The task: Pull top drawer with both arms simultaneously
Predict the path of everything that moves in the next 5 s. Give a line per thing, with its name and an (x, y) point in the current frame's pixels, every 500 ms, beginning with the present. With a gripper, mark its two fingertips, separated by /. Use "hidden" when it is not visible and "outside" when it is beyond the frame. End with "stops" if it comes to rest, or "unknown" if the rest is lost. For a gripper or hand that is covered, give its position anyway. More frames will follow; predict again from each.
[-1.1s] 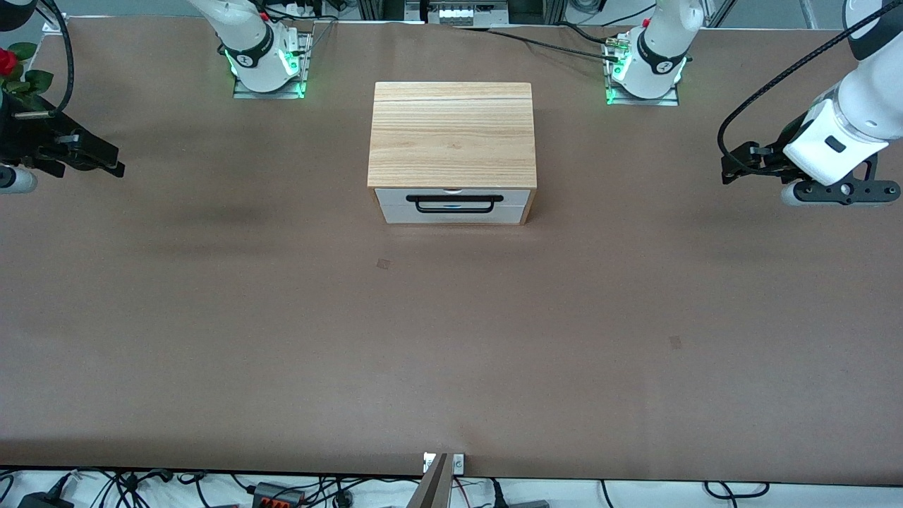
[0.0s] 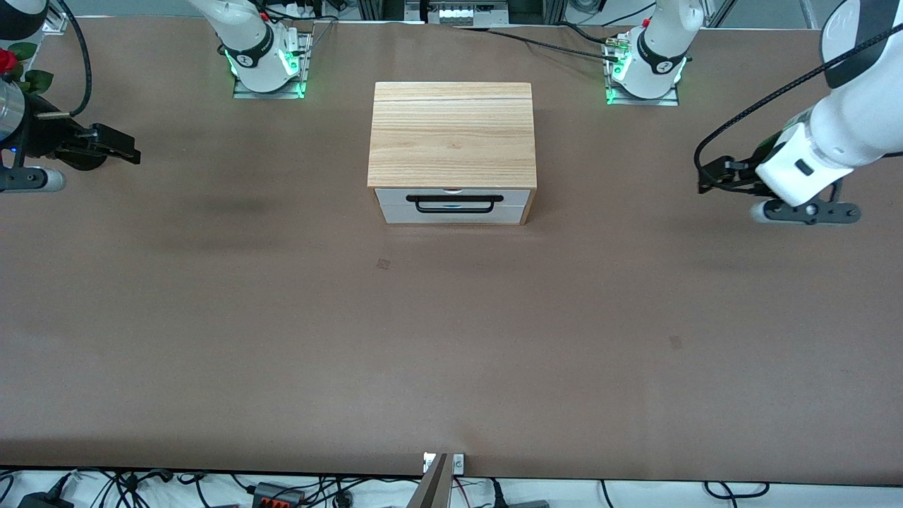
wooden drawer with white front and black handle: (453, 151) (453, 151) (453, 151) (453, 151) (453, 151) (453, 151) (453, 151) (453, 153) (453, 166) (453, 188) (453, 201)
robot's left gripper: (701, 188)/(753, 191) (632, 213)/(670, 219) (572, 217)/(596, 228) (528, 224)/(537, 233) (496, 211)/(500, 219) (491, 203)/(493, 210) (488, 204)/(488, 206) (487, 206)/(488, 208) (487, 219)/(488, 221) (488, 248)/(489, 250) (494, 267)/(495, 269)
robot's right gripper: (83, 160)/(136, 159) (152, 181)/(191, 175) (269, 210)/(283, 199) (363, 215)/(367, 198) (412, 218)/(414, 201) (421, 213)/(422, 205) (425, 208)/(425, 204) (424, 208)/(425, 205) (423, 222)/(424, 218) (423, 251)/(423, 248) (424, 265)/(424, 262)

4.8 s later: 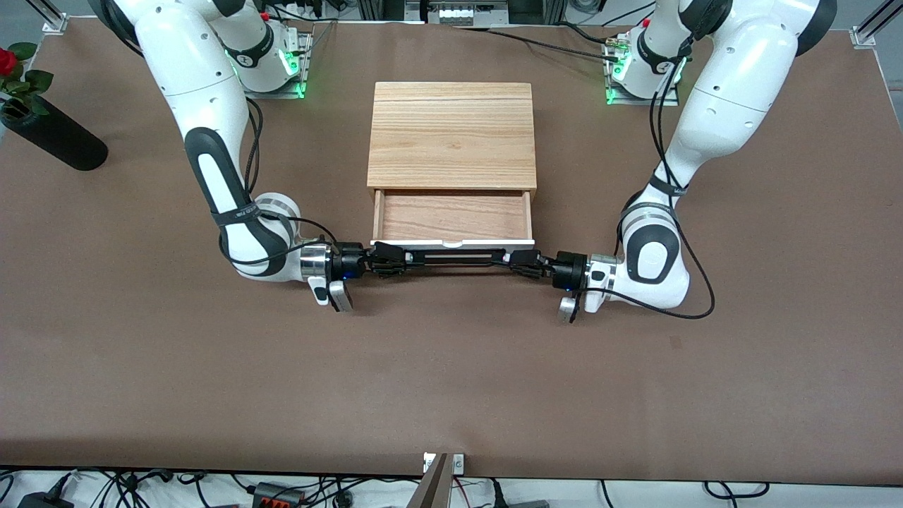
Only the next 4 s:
robot's left gripper: (491, 258)/(492, 261) (495, 270)/(496, 271) (506, 278)/(509, 288) (543, 288)/(556, 308) (603, 272)/(625, 297) (669, 235)/(699, 264) (740, 193)/(786, 219) (715, 174)/(766, 188) (702, 166)/(754, 173)
robot's right gripper: (424, 263)/(424, 259) (424, 265)/(424, 262) (412, 269)/(414, 256) (362, 276)/(377, 256) (239, 282)/(270, 259) (139, 237)/(184, 220) (53, 178)/(108, 164) (80, 176)/(132, 174) (59, 167)/(114, 166)

